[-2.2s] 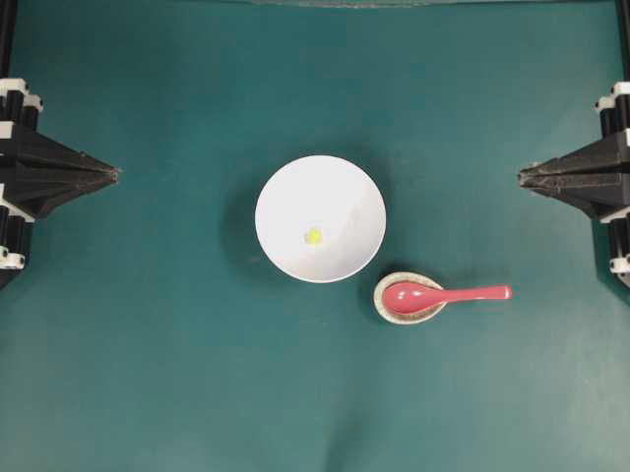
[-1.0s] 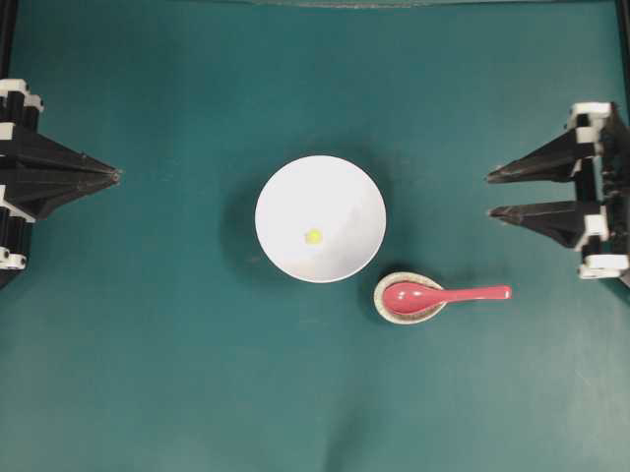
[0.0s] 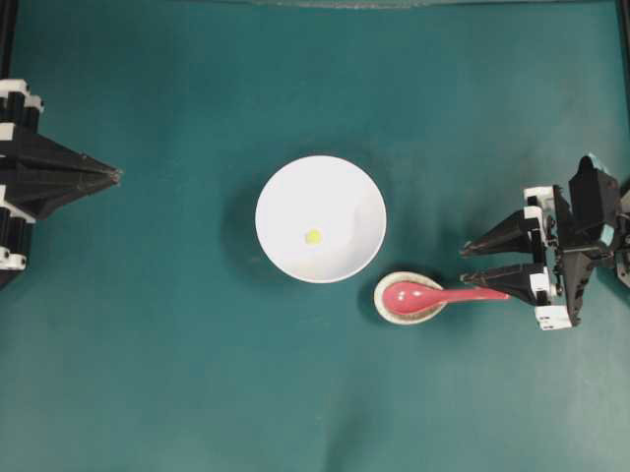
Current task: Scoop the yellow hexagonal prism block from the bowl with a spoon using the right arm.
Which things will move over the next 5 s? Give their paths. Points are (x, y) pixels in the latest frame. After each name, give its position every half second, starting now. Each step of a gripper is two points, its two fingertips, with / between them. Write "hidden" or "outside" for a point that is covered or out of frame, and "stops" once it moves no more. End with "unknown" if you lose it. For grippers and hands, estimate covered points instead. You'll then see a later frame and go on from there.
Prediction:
robot's right gripper: (472, 291)/(469, 241) (464, 309)/(461, 259) (465, 317)/(461, 267) (466, 317)/(461, 268) (466, 316)/(462, 269) (465, 307)/(463, 276) (470, 314)/(466, 282) (476, 303)/(472, 271) (478, 304)/(475, 272) (481, 307)/(477, 276) (478, 319)/(473, 267)

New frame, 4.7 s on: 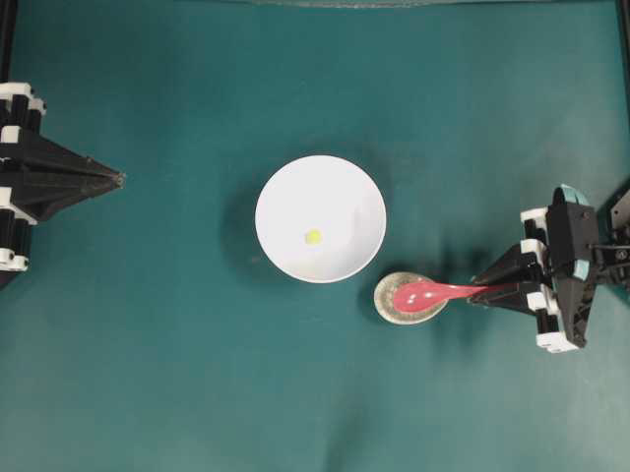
red spoon: (452, 294) (436, 295) (436, 296) (437, 296) (437, 296) (437, 296) (437, 296) (438, 295) (440, 282) (426, 250) (408, 229)
robot's right gripper: (478, 308)/(475, 277) (478, 319)/(473, 266) (459, 305)/(457, 251) (455, 319)/(451, 265) (459, 319)/(456, 266) (460, 321)/(457, 271) (460, 320)/(456, 273) (458, 314)/(456, 281) (466, 301)/(463, 265) (448, 263)/(446, 225) (424, 245)/(422, 208)

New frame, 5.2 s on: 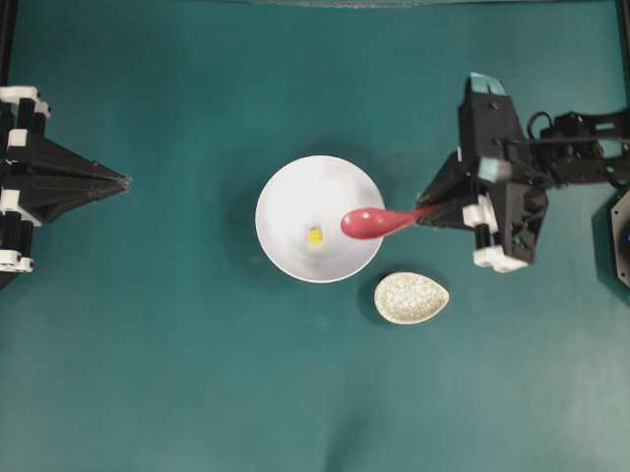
red spoon: (399, 218) (391, 210) (382, 206) (378, 212) (375, 225) (357, 227) (334, 222) (317, 216) (312, 214) (313, 209) (313, 194)
yellow hexagonal block: (313, 236) (313, 236) (313, 236) (313, 236) (313, 236) (308, 234) (290, 226) (273, 219) (268, 216) (269, 212) (267, 196)
robot's right gripper: (422, 229)/(420, 193) (397, 211)/(395, 177) (395, 210)/(395, 177) (390, 217)/(390, 184) (387, 232)/(386, 200) (367, 235)/(366, 203) (338, 227)/(337, 194) (325, 223)/(324, 190) (320, 221)/(320, 188) (319, 216)/(320, 183) (322, 205)/(324, 170)

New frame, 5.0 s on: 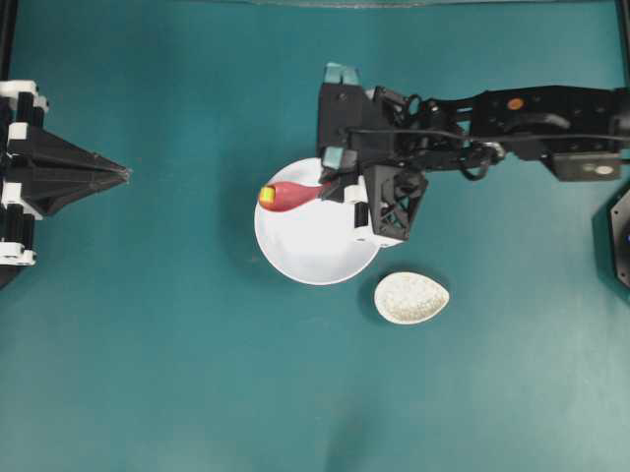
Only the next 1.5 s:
red spoon: (313, 193) (325, 158) (353, 147) (353, 151)
yellow hexagonal block: (267, 195) (278, 157) (315, 146) (315, 149)
robot's right gripper: (322, 203)/(324, 168) (346, 174)/(349, 134) (382, 166)/(386, 124) (382, 173)/(385, 132)

